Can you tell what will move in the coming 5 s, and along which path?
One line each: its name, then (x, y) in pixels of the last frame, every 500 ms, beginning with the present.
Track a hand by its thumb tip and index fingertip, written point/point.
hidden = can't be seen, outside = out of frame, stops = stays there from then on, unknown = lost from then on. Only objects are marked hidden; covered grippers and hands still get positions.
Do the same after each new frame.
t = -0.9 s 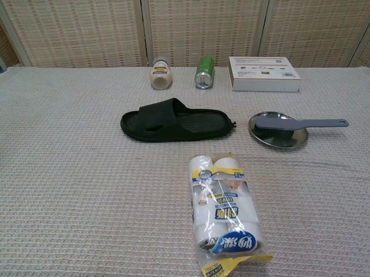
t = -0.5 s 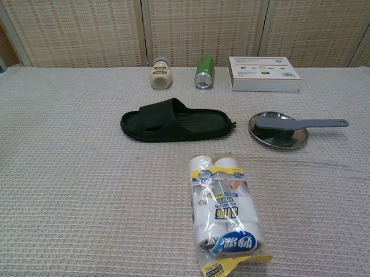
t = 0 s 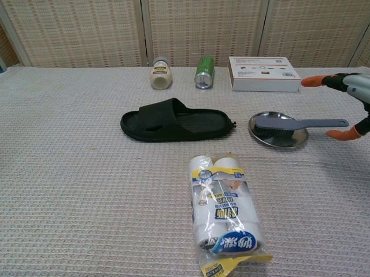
grey long-handled shoe brush: (297, 126) (297, 126) (297, 126) (297, 126) (298, 125) (287, 113) (259, 99) (235, 102) (220, 113) (231, 112) (216, 116)
robot hand with orange fingertips: (328, 133)/(302, 83) (283, 131)/(267, 103) (280, 134)/(269, 112) (278, 136)/(270, 118) (276, 134)/(270, 117) (265, 121)/(260, 105) (238, 110)/(231, 94) (216, 117)/(208, 102) (201, 128)/(194, 113) (212, 126)/(205, 111) (197, 130)/(190, 114)

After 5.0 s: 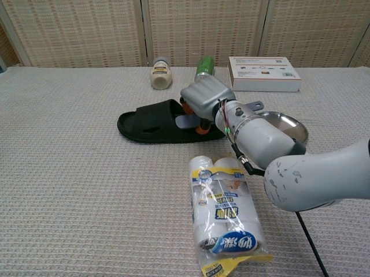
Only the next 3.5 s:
grey long-handled shoe brush: (216, 116) (228, 112) (225, 115) (262, 103) (294, 105) (307, 123) (305, 126) (302, 127)
robot hand with orange fingertips: (197, 130)/(190, 114) (210, 125)/(202, 110) (207, 128)/(198, 112) (242, 113)/(235, 96) (272, 113)/(266, 95) (284, 130)/(277, 111) (284, 133)/(275, 113) (288, 135)/(267, 106)

